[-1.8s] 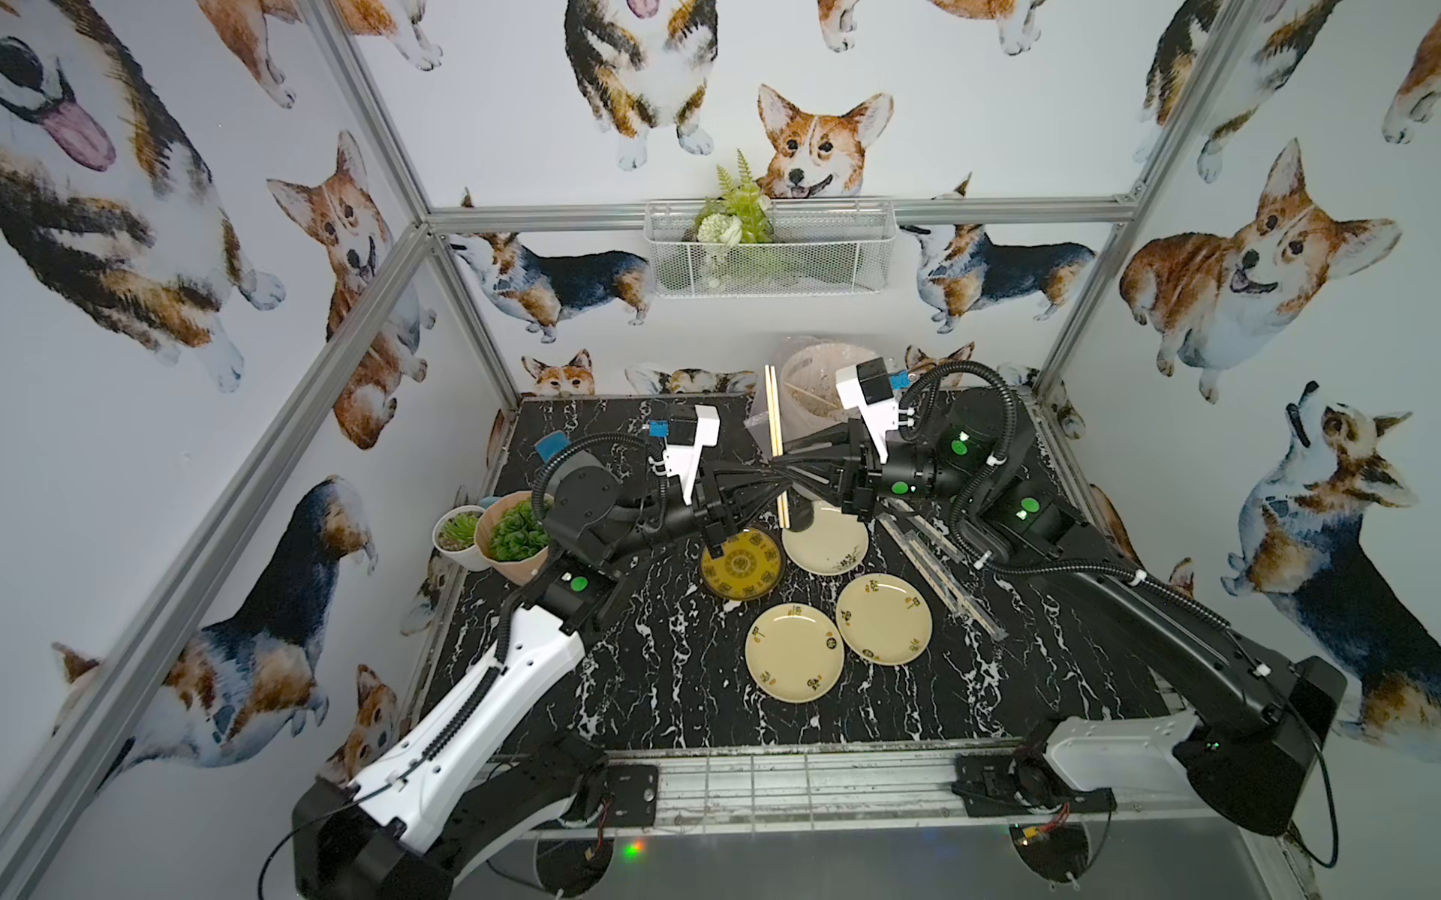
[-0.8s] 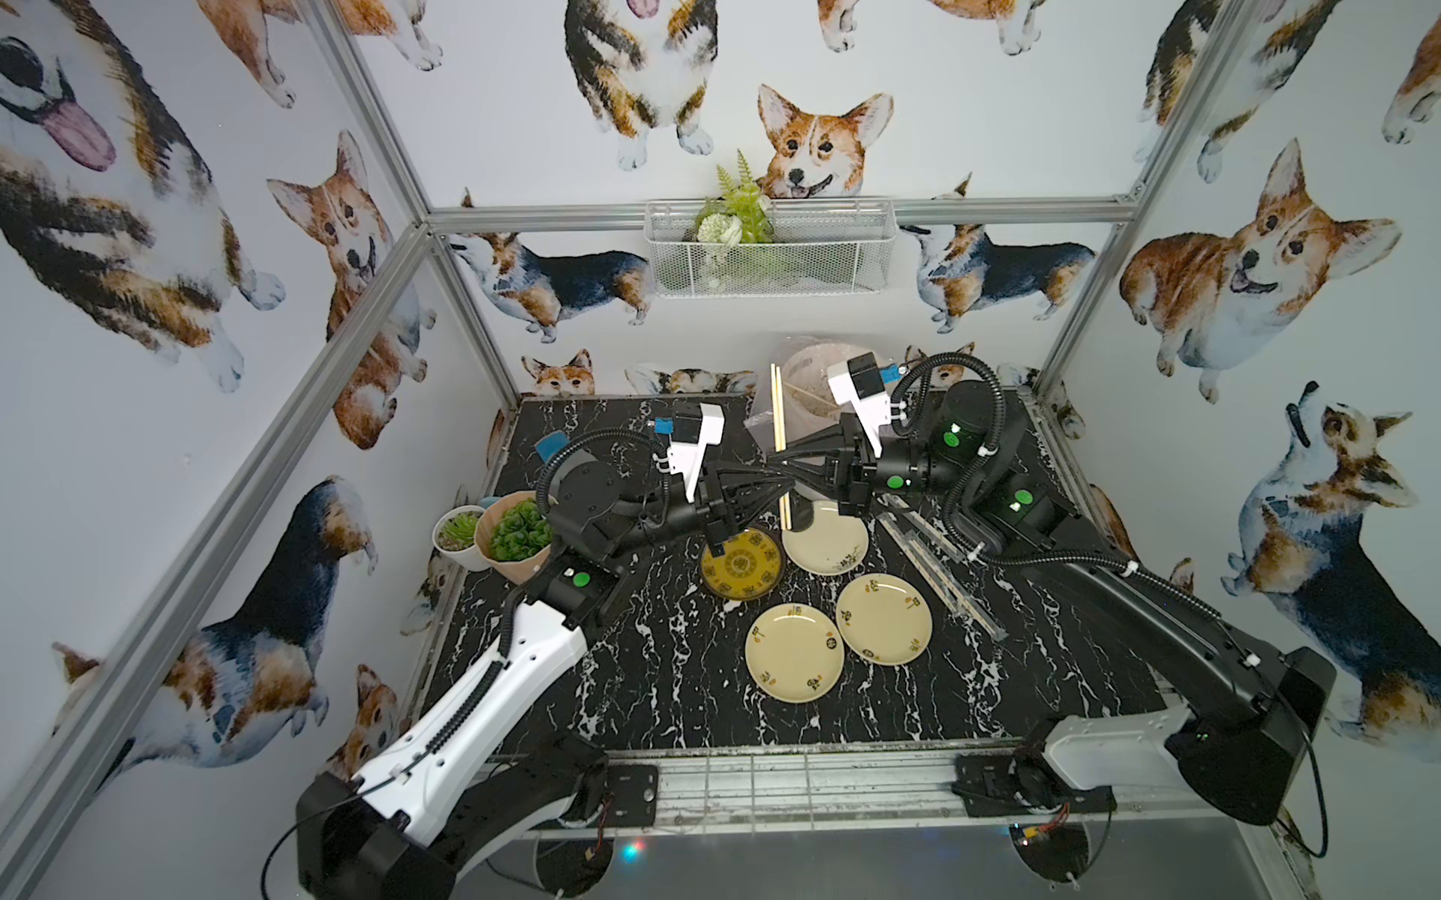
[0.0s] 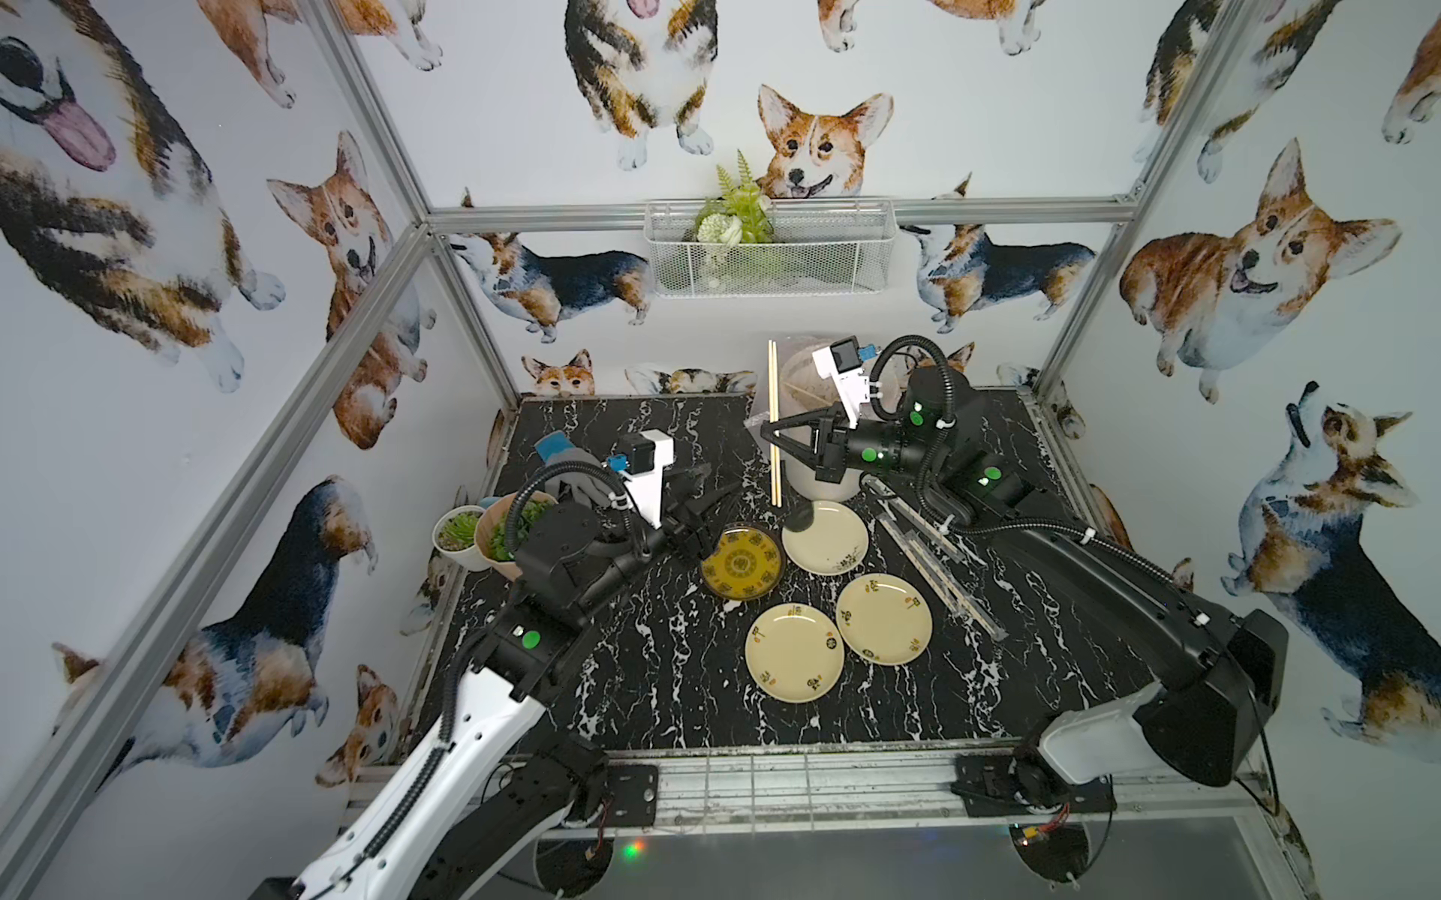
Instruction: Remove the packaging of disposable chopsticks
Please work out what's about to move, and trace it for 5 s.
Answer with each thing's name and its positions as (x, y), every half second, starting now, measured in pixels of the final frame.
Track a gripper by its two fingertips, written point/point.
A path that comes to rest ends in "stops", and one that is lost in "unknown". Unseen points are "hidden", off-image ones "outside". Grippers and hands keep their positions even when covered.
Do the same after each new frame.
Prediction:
bare wooden chopstick pair: (775, 423) (767, 472) (753, 512) (740, 526) (732, 550) (735, 558) stops
robot's left gripper: (709, 469)/(738, 486) (652, 514)/(687, 519) (650, 527)/(680, 525) (642, 510)/(674, 513) stops
robot's right gripper: (764, 433)/(764, 432) (766, 480)/(767, 480) (745, 516)/(746, 516) (735, 526)/(736, 527) (728, 551)/(730, 552) (730, 564)/(731, 564) (730, 569)/(731, 569) (730, 568)/(736, 569) (728, 565)/(740, 566) (730, 558)/(745, 558) (741, 568)/(755, 568)

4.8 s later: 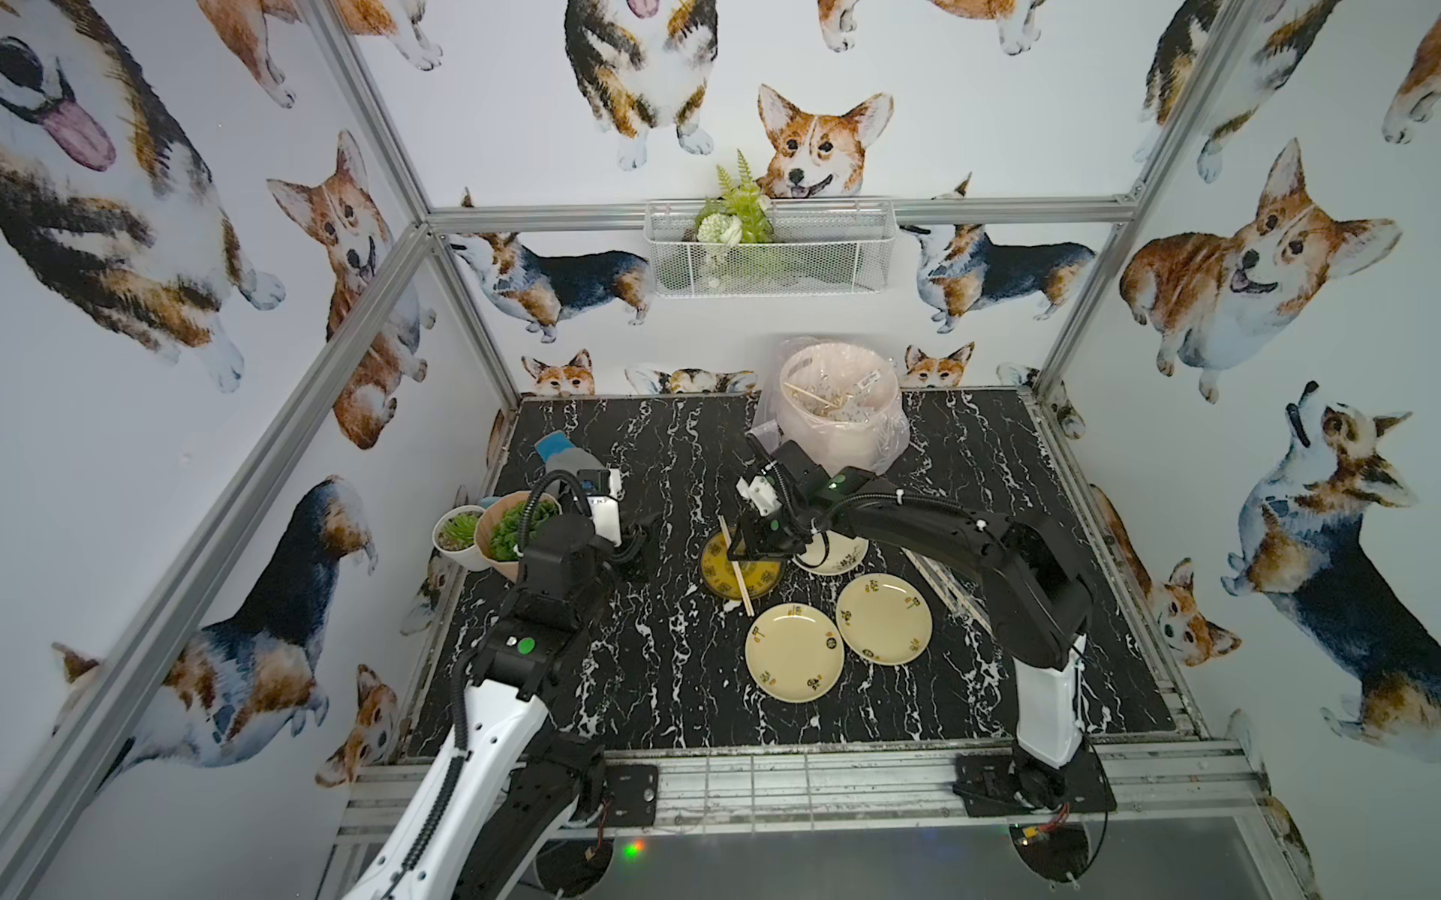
wooden chopstick pair: (919, 565) (919, 565) (919, 565) (919, 565) (919, 565) (919, 559) (920, 548) (927, 540) (932, 526) stops
clear plastic chopstick wrapper: (919, 565) (919, 565) (919, 565) (919, 565) (919, 565) (919, 559) (920, 548) (927, 540) (932, 526) stops
plastic-wrapped chopsticks: hidden hidden (921, 524) (921, 524) (921, 524) (921, 524) hidden hidden (952, 508) stops
robot's left gripper: (627, 515)/(660, 516) (667, 508)/(695, 512) (775, 525)/(802, 544) (814, 512)/(841, 532) (804, 511)/(832, 532) (798, 515)/(826, 537) (794, 514)/(823, 535) (790, 513)/(820, 535) (792, 515)/(821, 536) (802, 508)/(832, 527) (789, 513)/(820, 532)
robot's right gripper: (730, 557)/(745, 557) (767, 575)/(776, 573) (884, 545)/(886, 546) (927, 545)/(934, 547) (912, 558)/(923, 560) (908, 554)/(921, 556) (917, 555)/(918, 555) (923, 548)/(924, 548) (946, 527)/(946, 527) (939, 528)/(949, 530) (928, 538)/(942, 541)

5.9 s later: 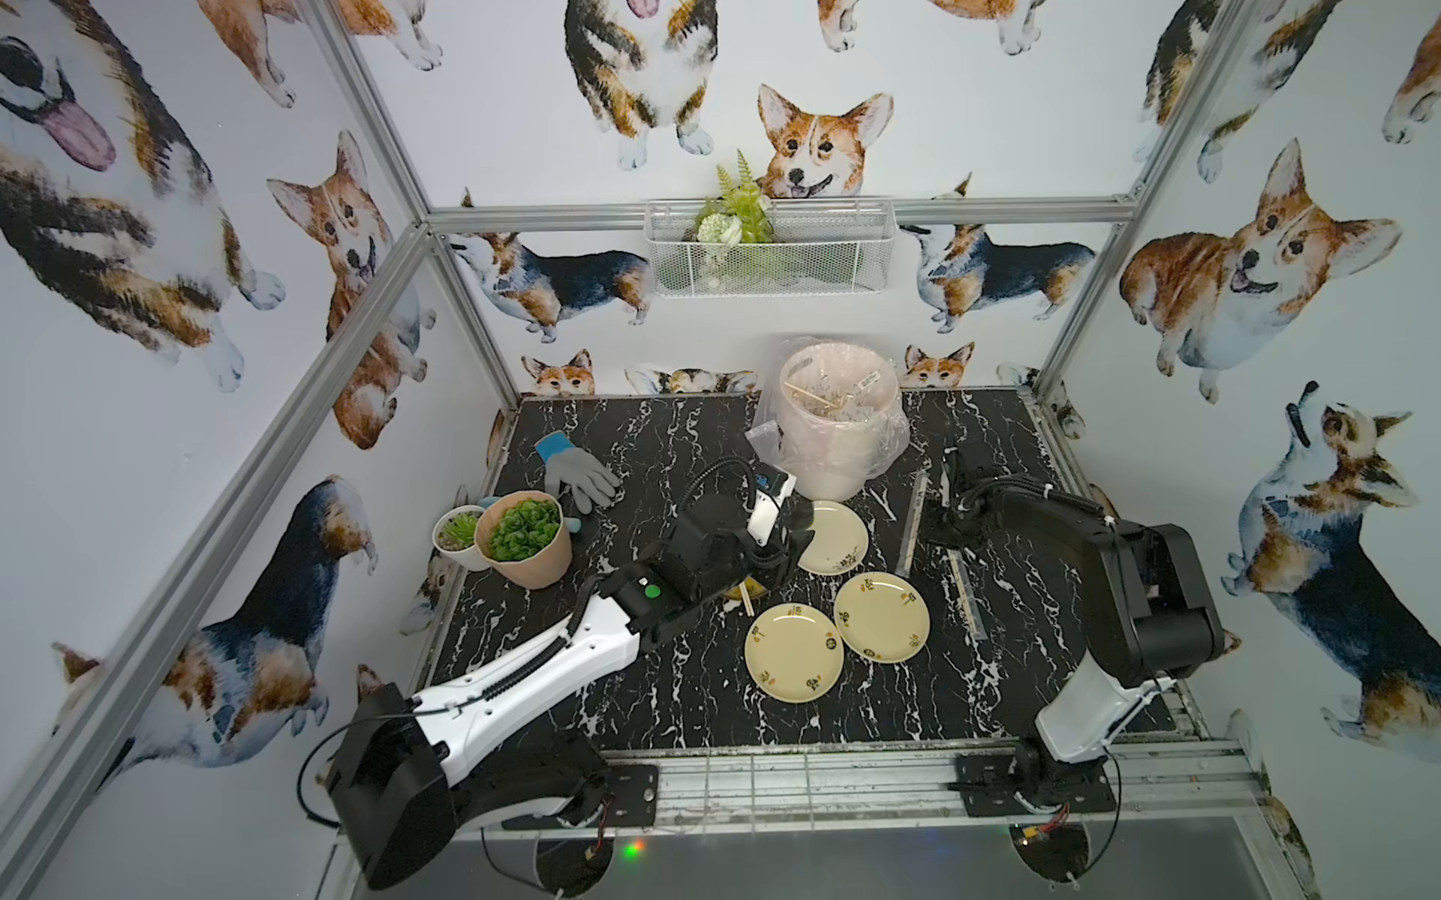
wooden chopstick pair: (912, 522) (907, 522) (903, 522) (913, 529) (921, 535) (919, 531) (921, 525) (934, 497) (944, 432) (911, 425) (867, 432)
clear plastic chopstick wrapper: (912, 522) (907, 522) (903, 522) (913, 529) (921, 535) (919, 531) (921, 525) (934, 497) (944, 432) (911, 425) (867, 432)
robot's left gripper: (781, 514)/(812, 533) (783, 514)/(814, 533) (781, 513)/(812, 532) (771, 520)/(803, 539) (771, 519)/(803, 539) (773, 521)/(805, 541) (770, 520)/(803, 540) (769, 513)/(802, 534) (836, 490)/(865, 517) (868, 445)/(892, 466) (878, 472)/(879, 473)
robot's right gripper: (933, 536)/(934, 537) (929, 534)/(930, 534) (890, 534)/(905, 538) (913, 541)/(923, 542) (912, 553)/(930, 556) (912, 579)/(931, 581) (927, 581)/(927, 581) (931, 552)/(931, 552) (912, 503)/(912, 503) (864, 509)/(864, 509) (859, 525)/(864, 514)

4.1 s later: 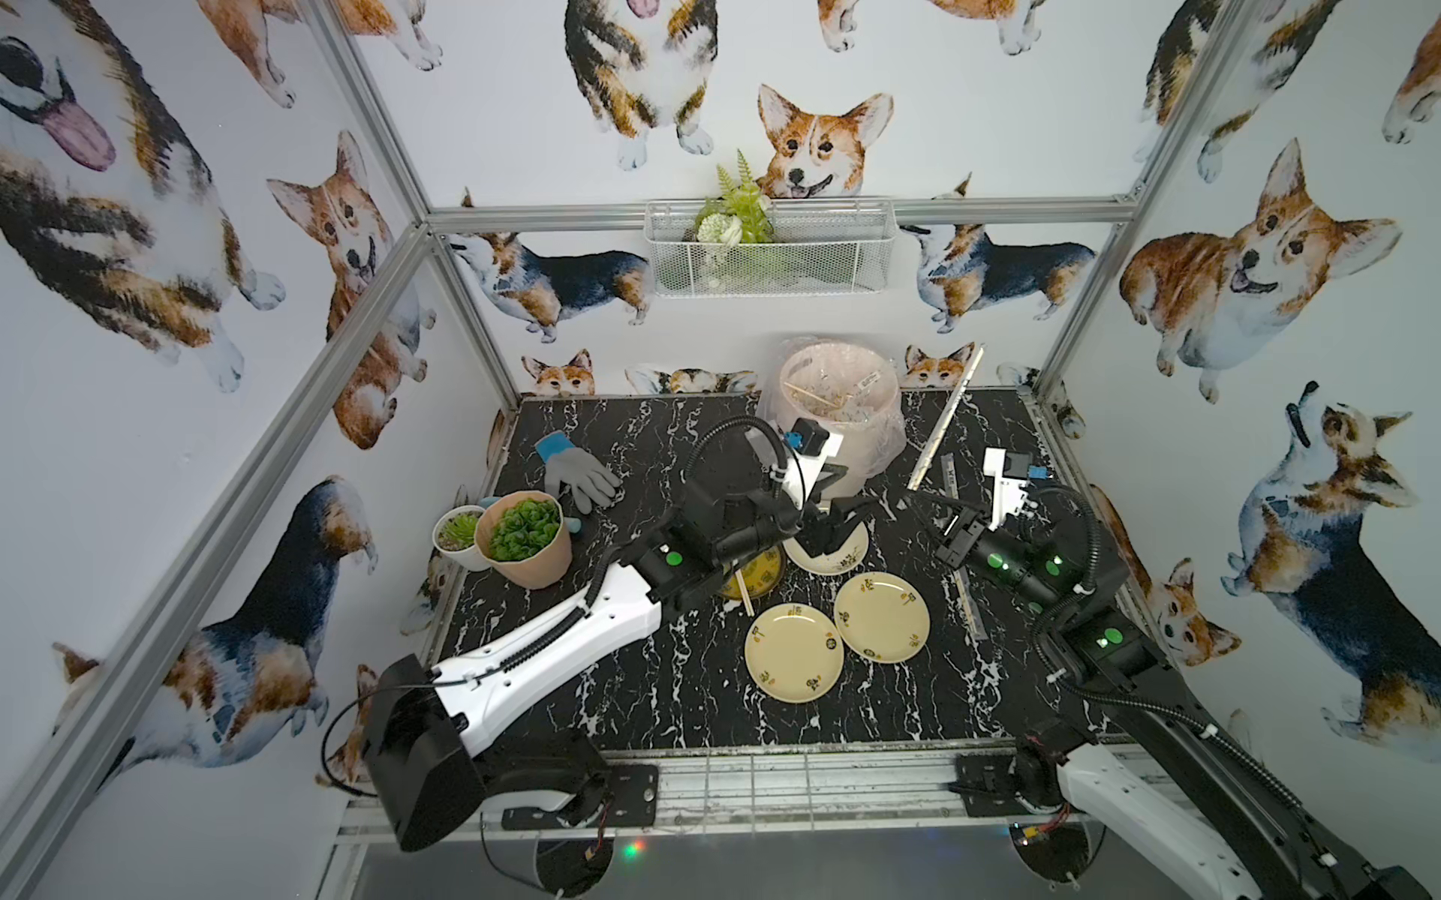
wooden chopstick pair: (946, 418) (902, 426) (857, 453) (813, 540) (798, 556) (802, 556) (802, 545) (790, 493) (821, 457) (819, 441) (815, 445)
clear plastic chopstick wrapper: (946, 418) (902, 426) (857, 453) (813, 540) (798, 556) (802, 556) (801, 545) (788, 490) (819, 455) (817, 439) (812, 443)
robot's left gripper: (847, 471)/(876, 498) (876, 454)/(891, 468) (863, 470)/(865, 471) (765, 538)/(765, 540) (756, 513)/(755, 515) (762, 518)/(761, 520) (765, 511)/(765, 513) (740, 431)/(770, 489) (748, 424)/(778, 430) (804, 396)/(802, 399) (801, 396)/(801, 396)
robot's right gripper: (905, 495)/(905, 495) (859, 512)/(859, 512) (859, 527)/(869, 504) (875, 502)/(884, 487) (829, 546)/(836, 537) (818, 569)/(820, 566) (812, 570)/(812, 569) (829, 537)/(830, 536) (856, 504)/(857, 503) (843, 498)/(843, 498) (838, 500)/(841, 493)

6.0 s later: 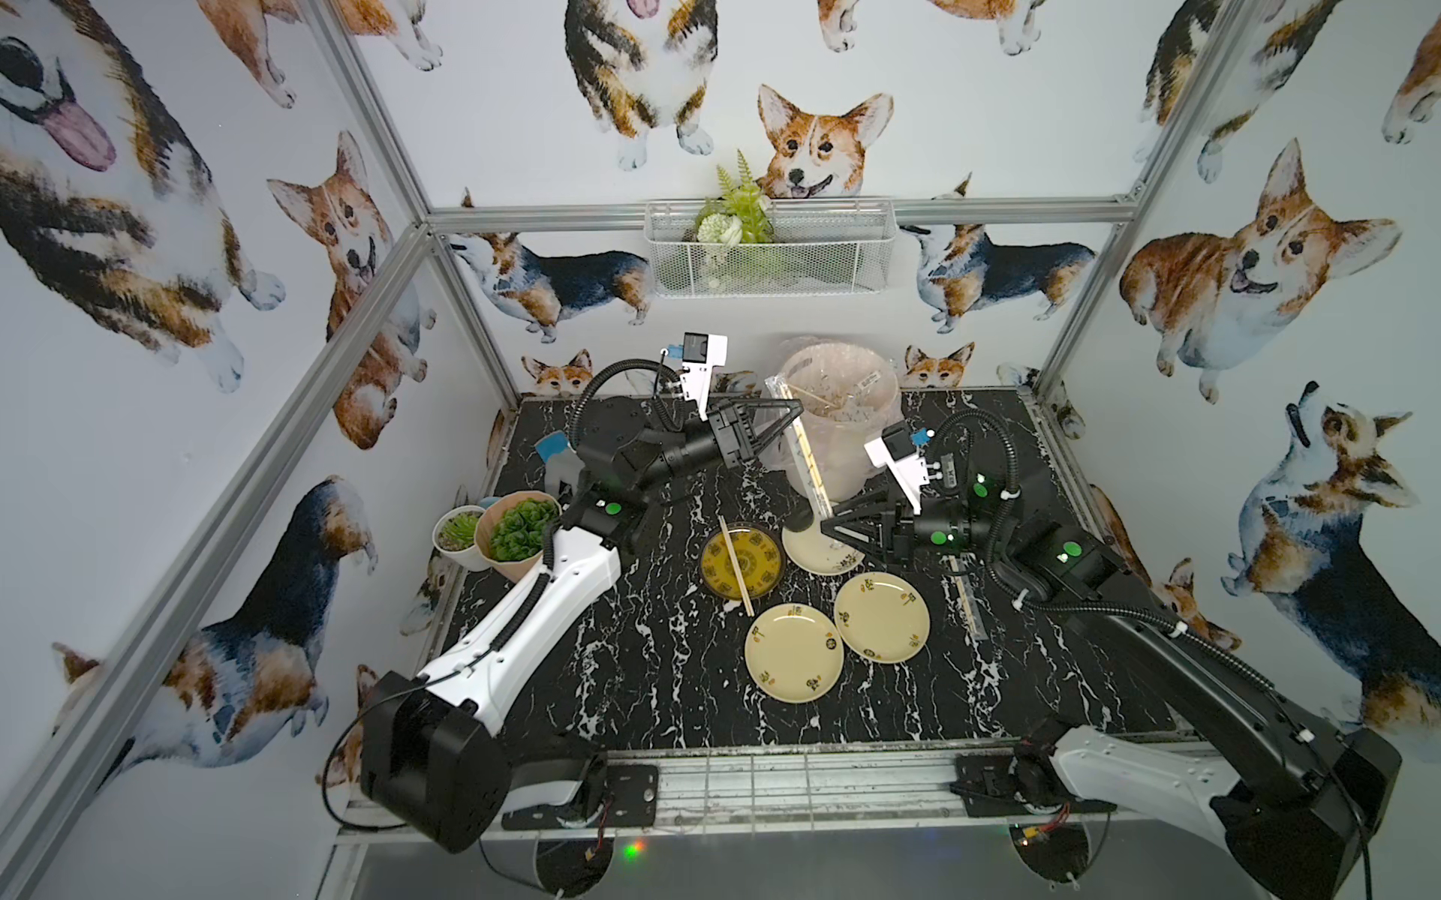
wooden chopstick pair: (806, 452) (806, 448) (808, 444) (816, 439) (832, 430) (841, 449) (835, 499) (827, 526) (821, 526) (821, 525) (823, 511)
clear plastic chopstick wrapper: (802, 450) (802, 446) (805, 442) (814, 437) (832, 430) (841, 451) (834, 505) (825, 531) (819, 531) stops
robot's left gripper: (797, 405)/(798, 405) (796, 400)/(796, 401) (810, 403)/(811, 403) (821, 420)/(822, 420) (850, 451)/(851, 451) (852, 463)/(853, 464) (842, 526)/(843, 527) (831, 544)/(832, 545) (827, 541)/(827, 542) (827, 536)/(828, 538) (824, 535)/(831, 550)
robot's right gripper: (824, 527)/(827, 517) (817, 523)/(817, 522) (819, 515)/(819, 514) (825, 500)/(825, 499) (831, 486)/(831, 485) (830, 484)/(834, 476) (853, 477)/(859, 455) (842, 456)/(842, 455) (839, 452)/(838, 440) (829, 471)/(828, 467) (831, 452)/(831, 451)

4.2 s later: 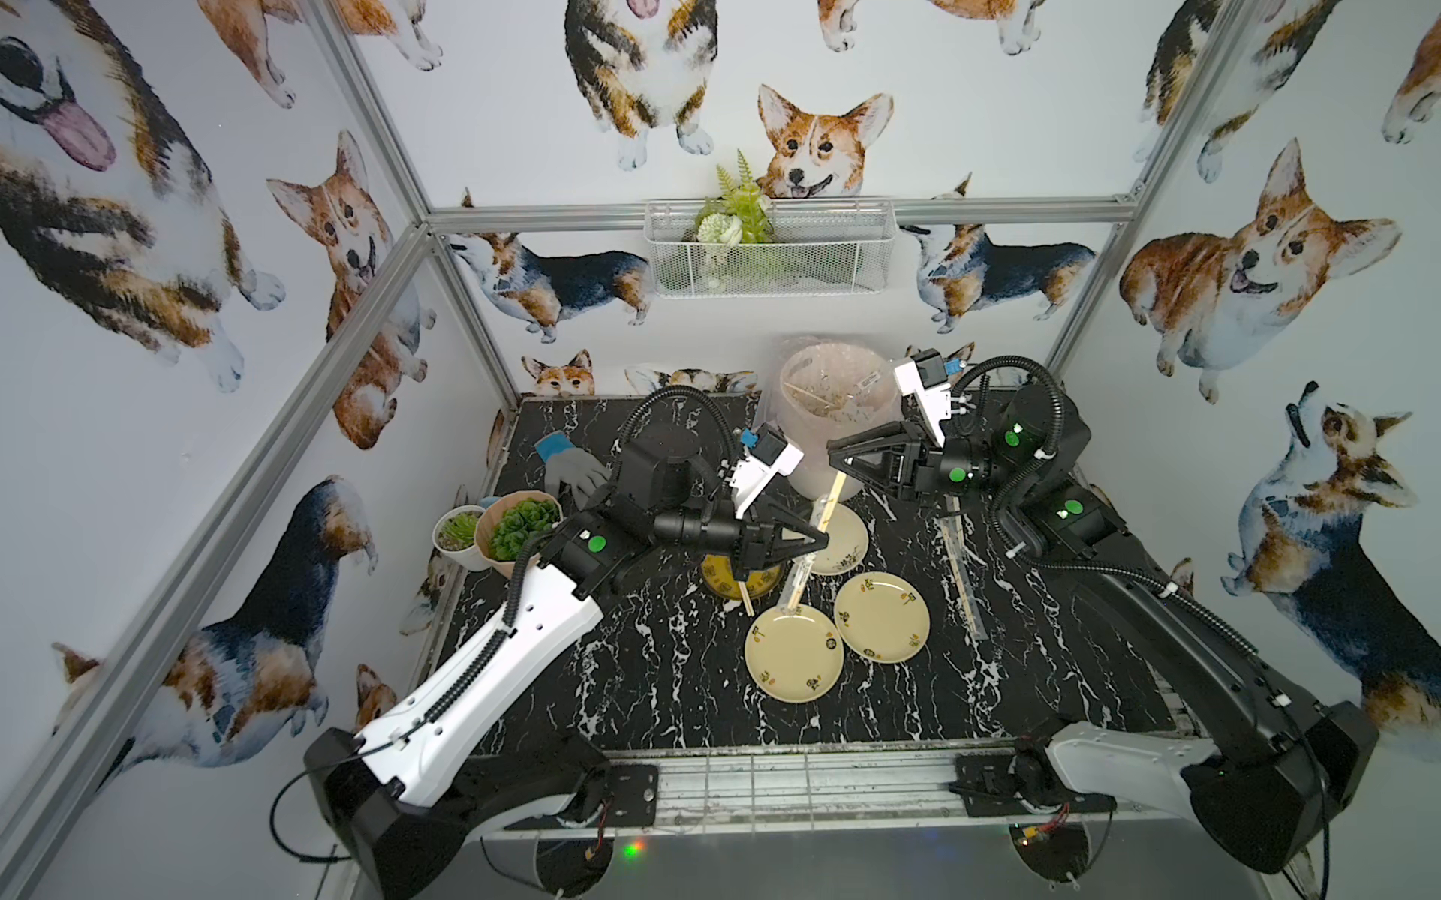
wooden chopstick pair: (819, 526) (822, 524) (824, 502) (832, 472) (833, 462) (833, 459) (833, 460) (833, 461) (827, 466) (819, 485) (808, 481)
clear plastic chopstick wrapper: (817, 531) (819, 529) (817, 515) (815, 515) (813, 515) (813, 513) (812, 520) (811, 528) (807, 536) (802, 554) (798, 553)
robot's left gripper: (826, 540)/(826, 541) (827, 534)/(828, 536) (828, 544)/(829, 546) (825, 555)/(827, 558) (824, 553)/(825, 554) (815, 537)/(829, 559) (834, 510)/(839, 520) (829, 545)/(833, 550) (826, 554)/(827, 555) (837, 520)/(837, 520) (833, 508)/(833, 509)
robot's right gripper: (834, 460)/(832, 451) (828, 469)/(827, 468) (831, 448)/(831, 447) (842, 414)/(842, 414) (835, 425)/(835, 421) (837, 420)/(837, 419) (819, 456)/(818, 456) (834, 425)/(834, 425) (830, 422)/(830, 422) (810, 453)/(810, 453) (800, 488)/(799, 486)

